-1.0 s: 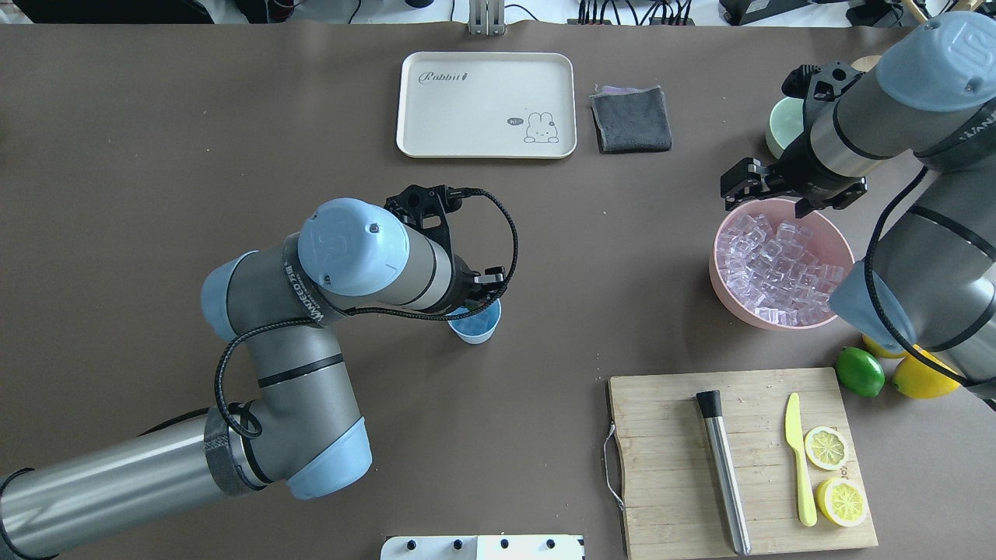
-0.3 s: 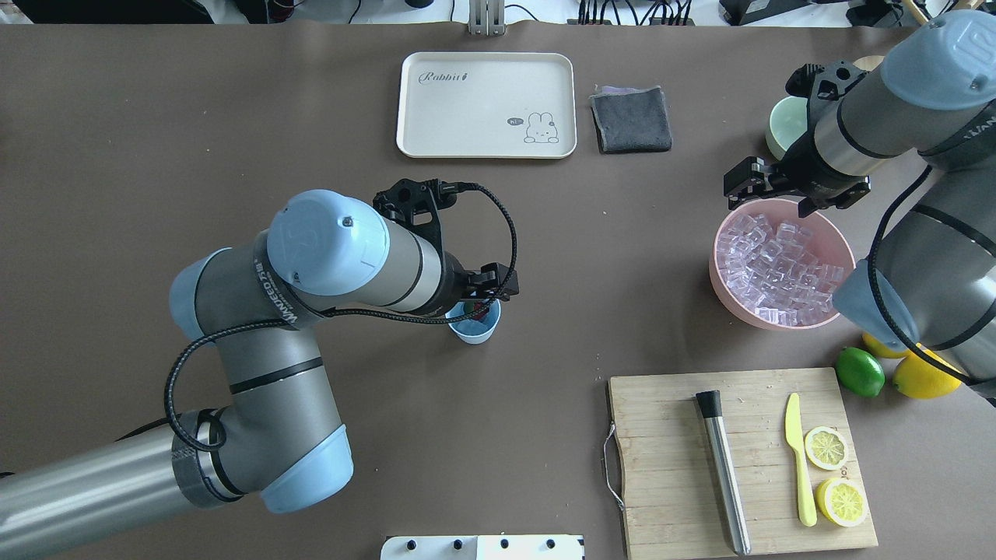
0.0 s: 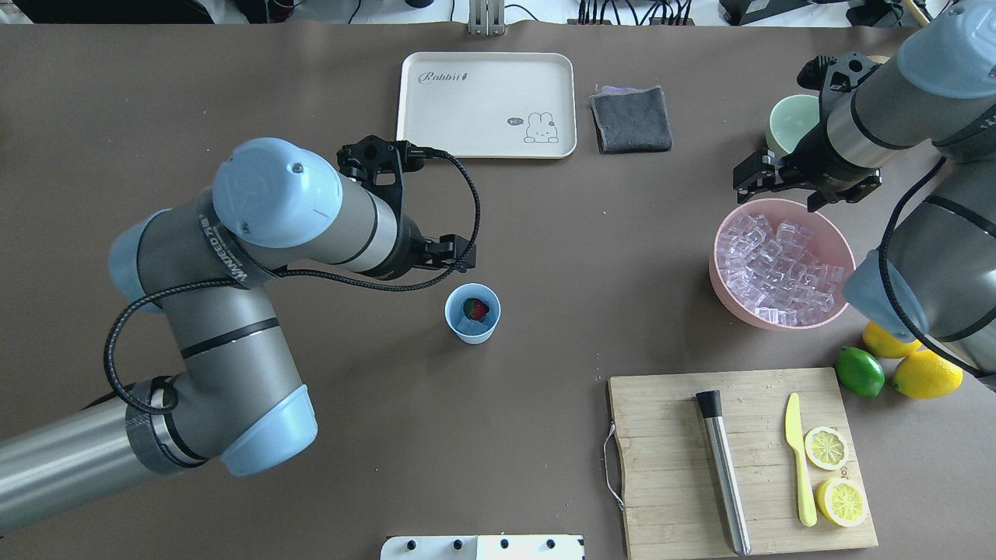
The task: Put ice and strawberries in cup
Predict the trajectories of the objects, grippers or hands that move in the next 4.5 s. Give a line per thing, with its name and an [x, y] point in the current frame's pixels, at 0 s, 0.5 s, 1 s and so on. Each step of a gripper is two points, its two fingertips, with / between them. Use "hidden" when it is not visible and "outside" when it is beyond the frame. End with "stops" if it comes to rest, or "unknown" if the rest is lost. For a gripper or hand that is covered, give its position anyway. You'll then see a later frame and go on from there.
robot's left gripper: [389, 267]/[451, 268] [287, 194]/[346, 209] [195, 167]/[254, 179] [50, 144]/[113, 161] outside outside outside outside stops
robot's right gripper: [742, 198]/[806, 205] [812, 177]/[876, 180] [952, 174]/outside outside outside outside outside outside stops

